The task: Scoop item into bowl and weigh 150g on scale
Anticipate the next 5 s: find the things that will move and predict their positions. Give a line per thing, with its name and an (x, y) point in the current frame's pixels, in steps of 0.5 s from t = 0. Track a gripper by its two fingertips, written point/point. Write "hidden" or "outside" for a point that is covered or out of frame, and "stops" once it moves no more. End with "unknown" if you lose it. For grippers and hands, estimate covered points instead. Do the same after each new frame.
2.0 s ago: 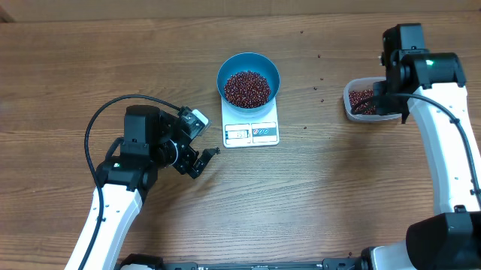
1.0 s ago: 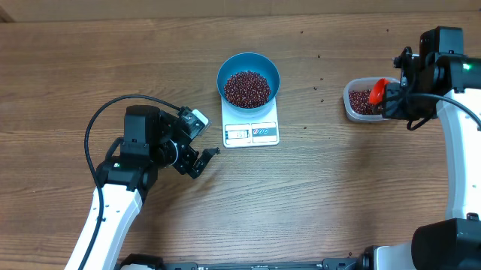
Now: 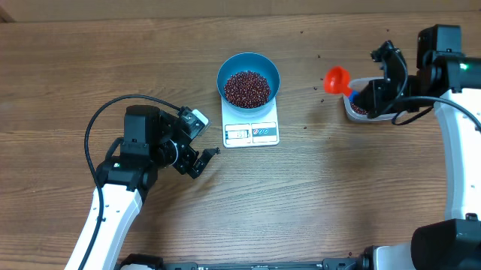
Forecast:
red scoop with blue handle: (342, 84) (269, 70) (262, 69) (261, 74) (259, 78) hidden hidden (260, 79) (259, 81) (260, 79) (262, 77)
robot's right gripper: (355, 101)/(355, 101) (292, 88)/(293, 88) (283, 87)/(283, 87) (281, 88)/(281, 88) (276, 90)/(276, 90) (273, 99)/(273, 99) (267, 99)/(267, 99) (276, 94)/(276, 94) (277, 97)/(277, 97) (277, 94)/(277, 94) (276, 90)/(276, 90)

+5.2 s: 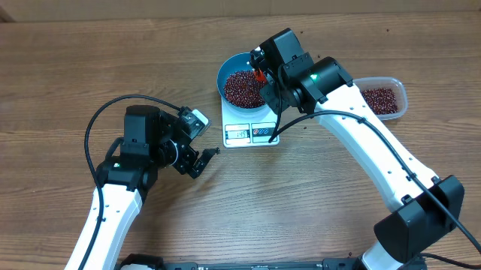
red scoop with blue handle: (263, 76) (265, 74) (260, 76) (267, 71) (271, 71) (299, 75) (340, 76) hidden (292, 56) (271, 73) (257, 81)
robot's right gripper: (278, 89)/(278, 89) (281, 91)/(281, 91) (277, 93)/(277, 93) (283, 89)/(283, 89) (290, 86)/(290, 86) (308, 96)/(308, 96) (392, 103)/(392, 103) (396, 103)/(396, 103) (354, 77)/(354, 77) (280, 93)/(280, 93) (274, 97)/(274, 97)

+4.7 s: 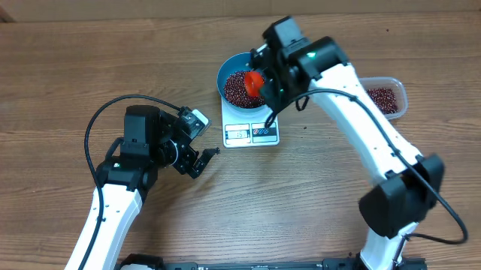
red scoop with blue handle: (257, 85) (257, 79) (254, 82) (250, 81) (255, 79) (259, 77) stops
robot's right gripper: (273, 100)/(273, 100) (274, 95)/(274, 95) (268, 100)/(268, 100) (266, 98)/(267, 97) (274, 92)/(274, 92) stops

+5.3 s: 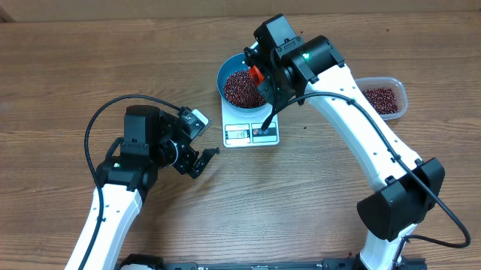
red scoop with blue handle: (259, 75) (259, 75) (259, 75) (261, 75) (256, 78) (261, 76) (301, 69) (340, 65) hidden hidden hidden
robot's right gripper: (277, 90)/(278, 89) (279, 87)/(279, 87) (275, 89)/(276, 88) (279, 89)/(279, 89) (277, 90)/(277, 90) (280, 90)/(280, 90) (327, 82)/(327, 82) (389, 90)/(389, 90) (403, 96)/(403, 96) (399, 93)/(400, 93) (374, 106)/(380, 108)

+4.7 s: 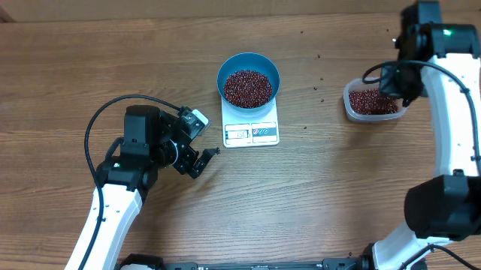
robot's right gripper: (395, 96)/(395, 96) (366, 104)/(382, 109) (357, 112)/(389, 122) (355, 120)/(395, 126) (358, 110)/(397, 115) (354, 145)/(399, 136) (334, 154)/(374, 140) (336, 153)/(377, 142) (332, 157)/(371, 147) stops

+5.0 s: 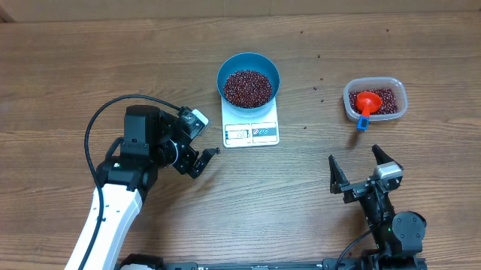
robot's left gripper: (187, 126)/(215, 151) (175, 124)/(205, 149) (149, 145)/(186, 163) (147, 147)/(187, 161) (148, 152)/(187, 165) stops

